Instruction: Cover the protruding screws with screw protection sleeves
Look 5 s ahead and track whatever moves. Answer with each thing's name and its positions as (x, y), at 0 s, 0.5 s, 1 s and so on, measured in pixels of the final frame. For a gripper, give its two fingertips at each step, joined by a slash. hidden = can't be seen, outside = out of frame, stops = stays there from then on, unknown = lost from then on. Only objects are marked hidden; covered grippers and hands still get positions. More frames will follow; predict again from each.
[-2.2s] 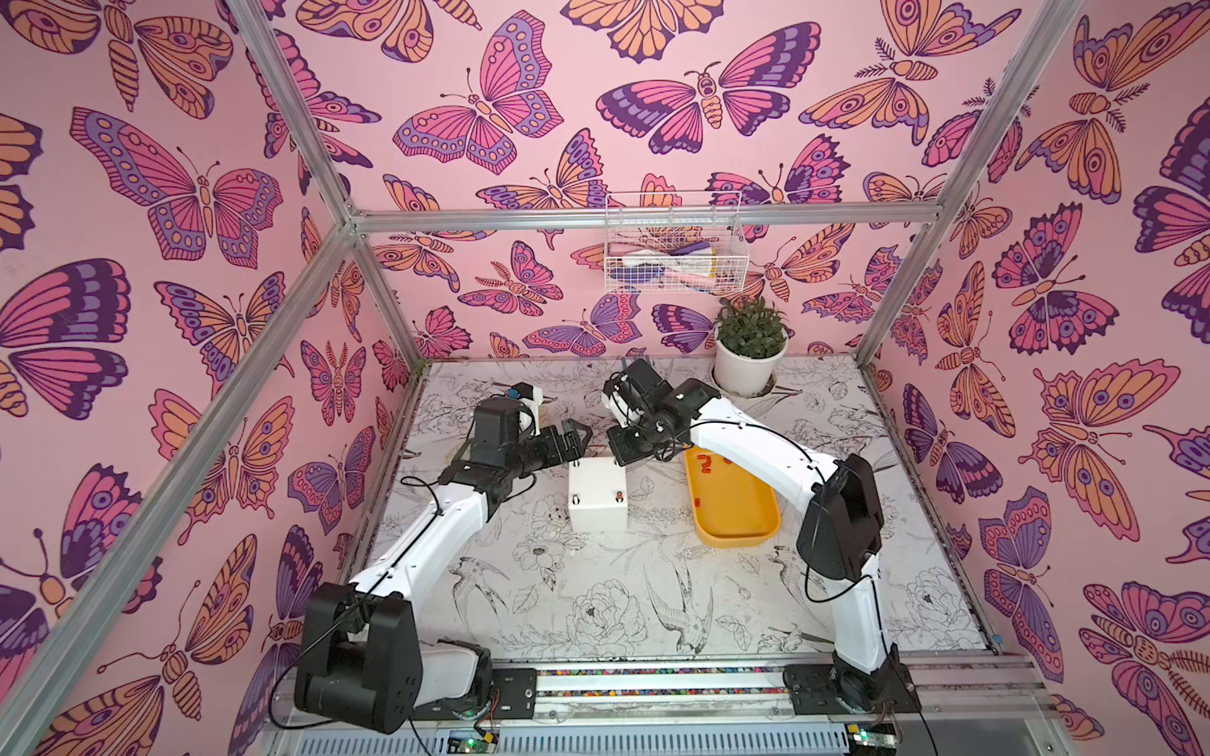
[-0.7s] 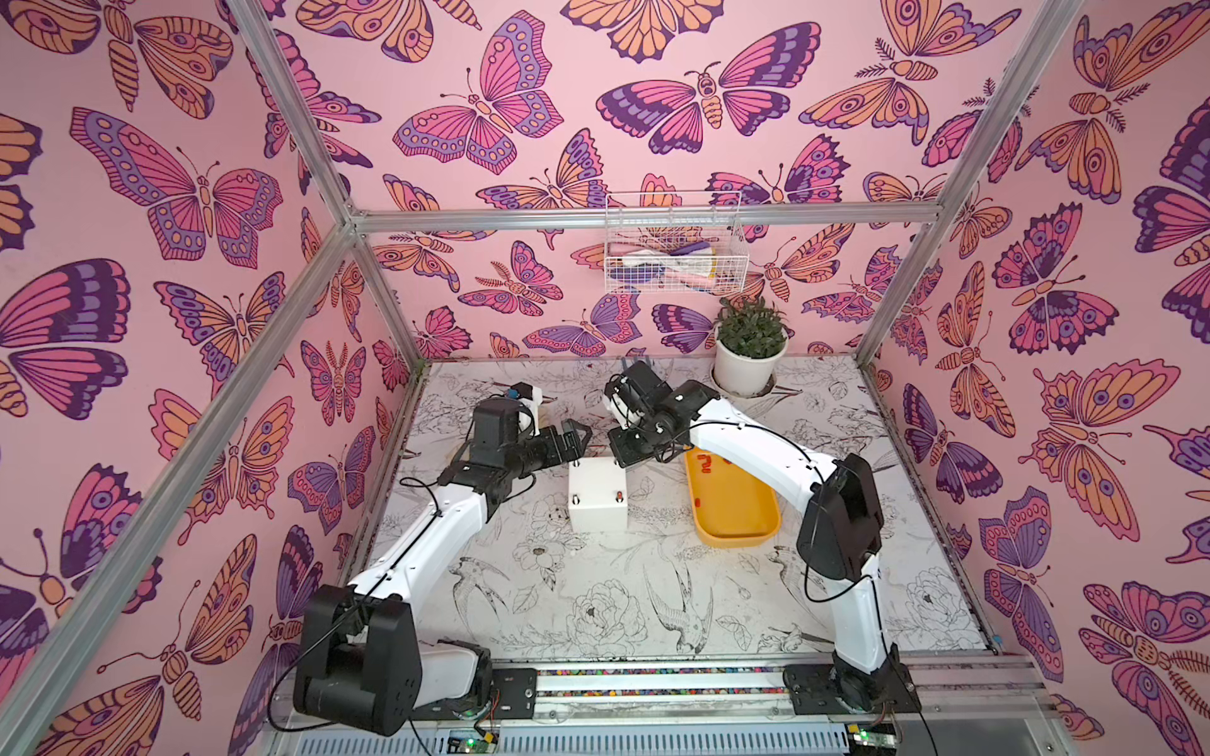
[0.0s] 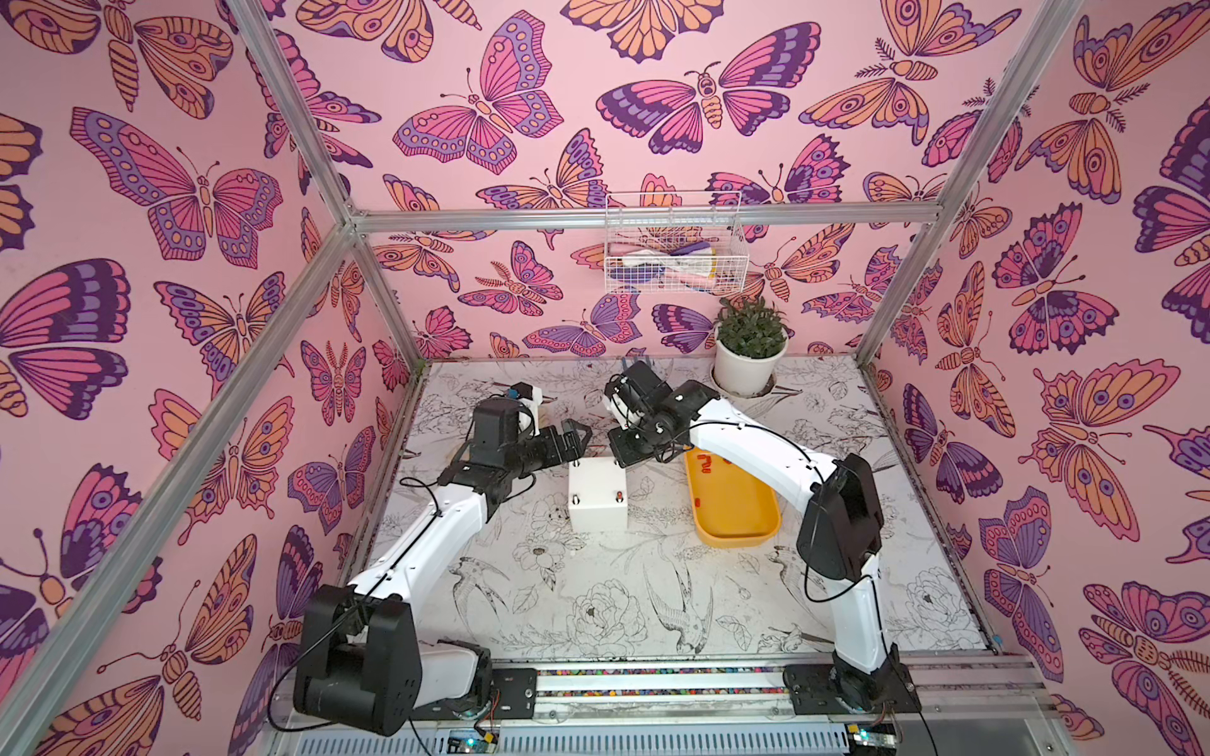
robot's left gripper: (554, 442)/(590, 431) (554, 442)/(590, 431) (554, 442)/(590, 431) (553, 444)/(590, 433) (553, 445)/(590, 434) (552, 446)/(588, 435) (551, 446)/(588, 434) (559, 442)/(597, 430) (582, 447)/(624, 442) stops
robot's right gripper: (616, 456)/(618, 455) (616, 456)/(618, 455) (616, 456)/(618, 455) (617, 457)/(619, 456) (617, 458)/(619, 457) (617, 458)/(619, 457) (622, 458)/(625, 457) (673, 451)/(678, 449) (703, 464)/(710, 463) (714, 468)/(723, 468) (721, 467)/(731, 466)

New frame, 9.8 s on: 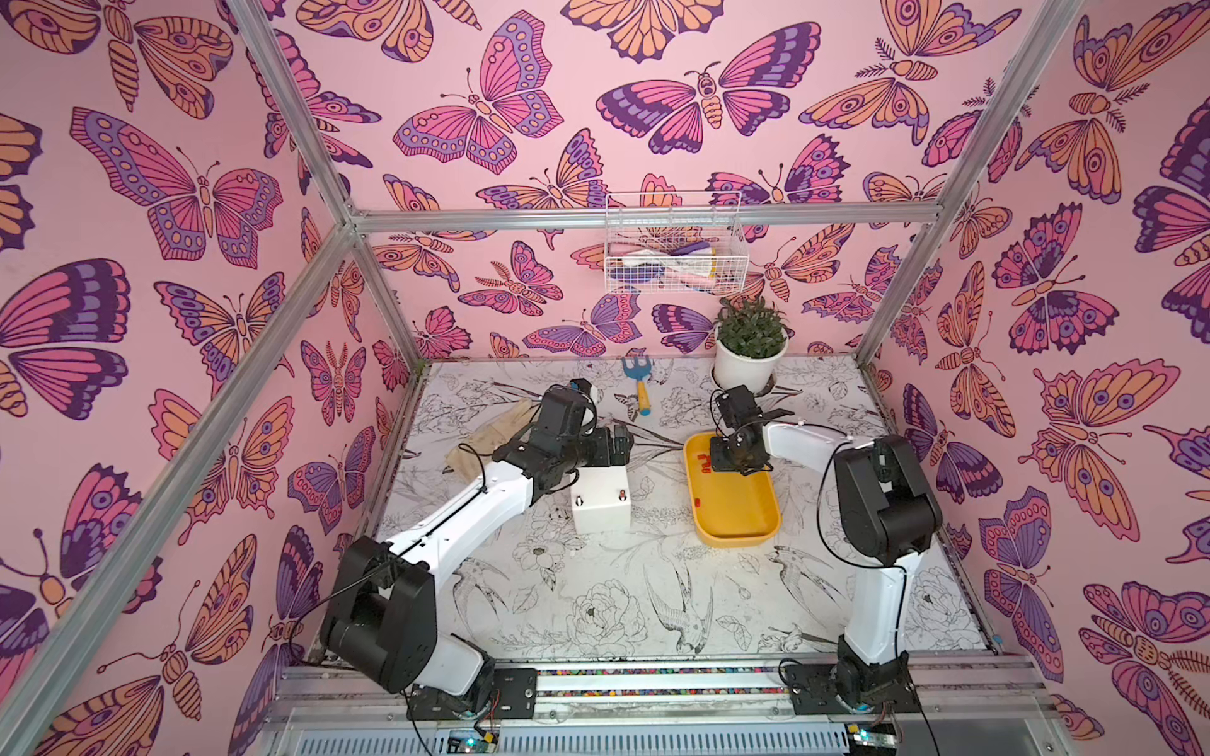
robot's left gripper: (589, 441)/(633, 439) (588, 442)/(632, 441) (584, 446)/(627, 444) (582, 446)/(626, 443) (580, 445)/(623, 442) (577, 440)/(620, 436) (565, 435)/(609, 427) stops
robot's right gripper: (722, 463)/(724, 463) (726, 471)/(729, 471) (729, 488)/(732, 488) (731, 505)/(734, 505) (726, 499)/(729, 499) (723, 494)/(729, 494) (723, 490)/(731, 489) (727, 490)/(735, 489) (736, 490)/(745, 489) stops

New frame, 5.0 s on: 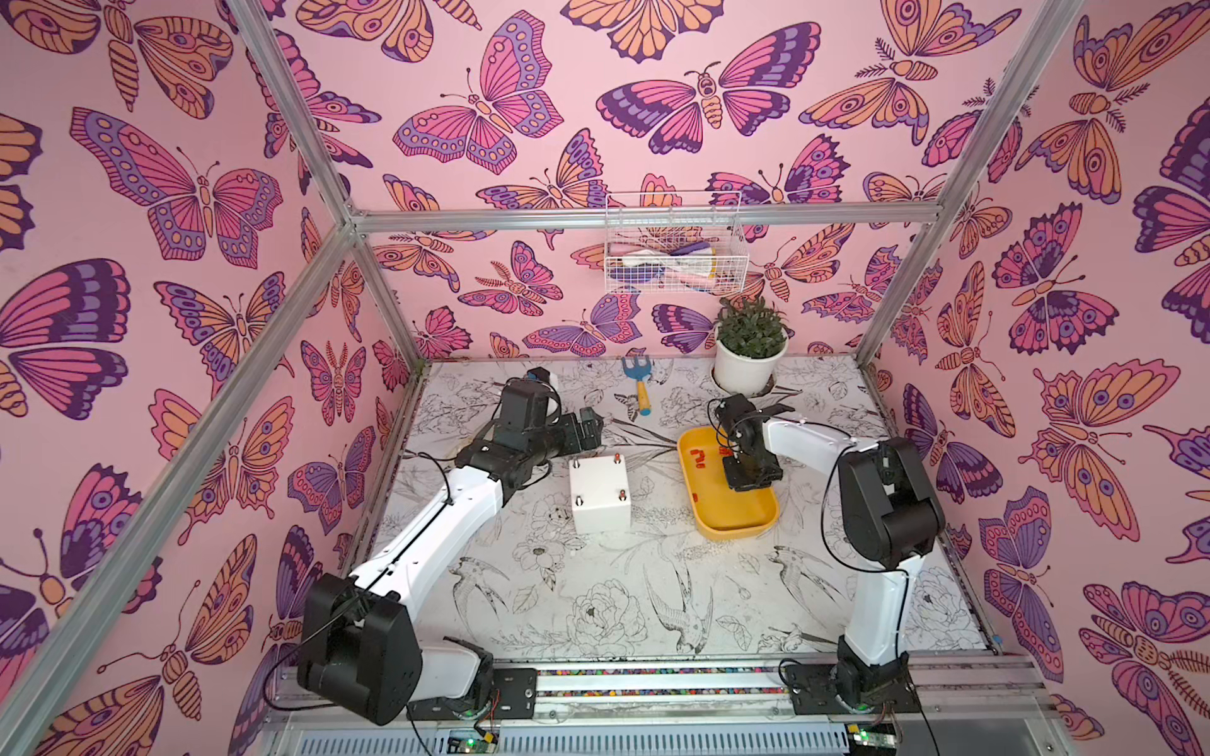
robot's left gripper: (558, 431)/(602, 421) (560, 431)/(603, 421) (559, 431)/(602, 421) (559, 431)/(602, 421) (566, 429)/(608, 420) (601, 421)/(641, 416) (638, 422)/(676, 421) (660, 430)/(696, 433) (680, 436)/(716, 441) stops
robot's right gripper: (745, 489)/(752, 487) (746, 489)/(752, 488) (746, 489)/(751, 488) (747, 489)/(750, 488) (746, 488)/(748, 488) (738, 478)/(740, 477) (725, 470)/(727, 470) (715, 466)/(717, 466) stops

